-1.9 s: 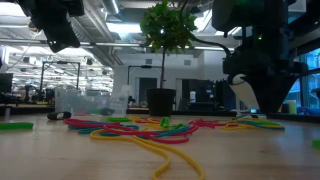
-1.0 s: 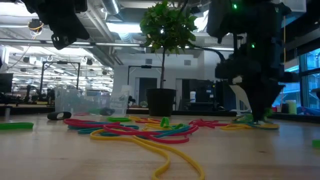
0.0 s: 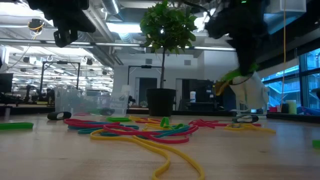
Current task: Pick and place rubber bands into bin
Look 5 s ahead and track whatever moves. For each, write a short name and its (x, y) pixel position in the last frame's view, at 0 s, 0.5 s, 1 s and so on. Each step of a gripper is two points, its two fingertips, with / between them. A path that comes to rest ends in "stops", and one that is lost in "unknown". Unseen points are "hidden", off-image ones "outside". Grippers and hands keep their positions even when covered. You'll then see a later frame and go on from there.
green rubber band: (239, 73) (233, 97) (226, 120) (226, 122) (226, 122) (226, 122) (217, 108) (196, 73) (176, 37) (162, 14) (161, 14)
blue rubber band: (243, 120) (236, 122) (228, 125) stops
yellow rubber band: (230, 85) (226, 105) (222, 125) stops
robot's left gripper: (94, 30)/(94, 30) (94, 31)/(94, 30) (94, 30)/(94, 30) (94, 31)/(94, 30) (94, 31)/(94, 31) (94, 31)/(94, 30) (94, 31)/(94, 30) (102, 20)/(102, 19) (123, 8)/outside outside outside
robot's right gripper: (244, 77)/(244, 77) (223, 73)/(224, 74) (217, 72)/(219, 73) (210, 75)/(212, 76) (216, 111)/(217, 111) (218, 124)/(218, 124) (215, 111)/(215, 111) (199, 69)/(199, 69) outside outside outside

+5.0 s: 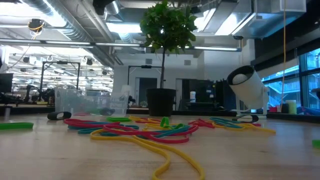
green rubber band: (161, 14) (160, 15) (160, 15) (159, 15) (153, 17) (115, 62) (91, 96) (90, 108) (90, 111) stops
robot's left gripper: outside outside outside outside outside (114, 55)/(114, 55) (88, 90)/(89, 90) (97, 86)/(100, 83) (109, 49)/(109, 49) (98, 38)/(98, 38) (71, 63)/(72, 63)
robot's right gripper: outside outside outside outside outside (168, 29)/(171, 36) (192, 69)/(197, 74) (194, 72)/(199, 76) (245, 71)/(245, 72) (262, 74)/(262, 76) (255, 75)/(255, 76)

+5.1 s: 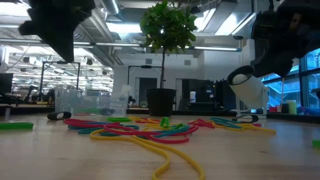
black rubber band: (59, 116) (59, 116) (59, 116) (60, 115) (66, 72) (86, 43) (103, 64) (90, 96) (86, 109) stops
robot's left gripper: (71, 62)/(71, 62) (46, 86)/(53, 86) (44, 108)/(62, 112) (52, 118)/(62, 121) (58, 85)/(58, 85) (91, 35)/(91, 35) (103, 69)/(103, 69) (87, 96)/(90, 96) (86, 80)/(93, 81) (105, 39)/(105, 38) (118, 35)/(118, 35)
robot's right gripper: (255, 75)/(255, 76) (255, 75)/(255, 76) (255, 75)/(255, 76) (257, 73)/(256, 74) (256, 71)/(255, 72) (255, 71)/(254, 72) (251, 65)/(250, 66) (251, 65)/(250, 66) (251, 65)/(250, 66) (248, 61)/(248, 62) (233, 41)/(233, 41)

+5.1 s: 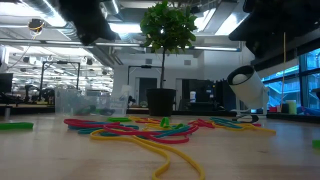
yellow rubber band: (222, 125) (222, 125) (222, 125) (215, 118) (207, 109) (189, 122) stops
red rubber band: (202, 123) (202, 123) (202, 123) (200, 111) (196, 95) (177, 67) (162, 44) (160, 26) (160, 37) (153, 45) (119, 55)
robot's left gripper: (113, 38)/(113, 38) (89, 11)/(89, 11) (84, 6)/(84, 5) (87, 9)/(87, 8) (96, 3)/(95, 2) (108, 9)/outside (131, 9)/outside (154, 20)/(155, 7) (161, 19)/(162, 13) (155, 16)/(155, 16) (127, 35)/(127, 35)
robot's right gripper: (230, 37)/(230, 37) (195, 60)/(196, 61) (203, 106)/(208, 107) (210, 127)/(214, 126) (196, 86)/(196, 86) (181, 36)/(181, 36) (155, 5)/(155, 5) (153, 0)/(153, 0) outside outside/(157, 3) (163, 10)/(166, 16)

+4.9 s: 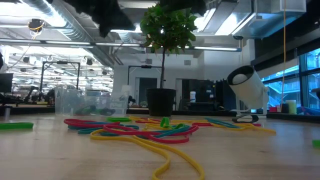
red rubber band: (122, 50) (107, 74) (98, 92) (98, 107) (98, 109) stops
robot's left gripper: (135, 29)/(135, 29) (110, 55)/(110, 55) (104, 81)/(104, 81) (100, 103)/(101, 103) (101, 95)/(106, 94) (98, 75)/(103, 73) (100, 61)/(101, 60) (100, 38)/(100, 38) (96, 35)/(96, 35) (127, 60)/(127, 60) (141, 94)/(142, 93)
robot's right gripper: (160, 6)/(163, 12) (168, 30)/(172, 35) (171, 28)/(176, 34) (172, 27)/(176, 33) (173, 28)/(177, 34) (204, 40)/(206, 44) (240, 75)/(240, 76) (236, 74)/(236, 75) (213, 72)/(213, 72) (262, 89)/(261, 89) (291, 77)/(290, 77)

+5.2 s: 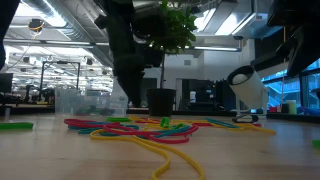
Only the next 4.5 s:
yellow rubber band: (142, 120) (141, 120) (140, 100) (115, 65) (92, 84) (86, 103) (86, 108) stops
robot's left gripper: (137, 107)/(138, 107) (131, 124)/(131, 125) (136, 92)/(136, 92) (124, 36)/(124, 36) (93, 79)/(93, 79) (87, 93)/(88, 93) (103, 72)/(106, 71) (102, 44)/(102, 43) (98, 44)/(98, 44) (97, 35)/(97, 35)
robot's right gripper: (293, 76)/(292, 76) (289, 75)/(288, 75) (276, 71)/(276, 71) (258, 63)/(258, 64) (240, 50)/(240, 50) (237, 44)/(237, 45) (237, 44)/(237, 45) (233, 46)/(234, 47) (211, 28)/(212, 28) (197, 64)/(197, 64)

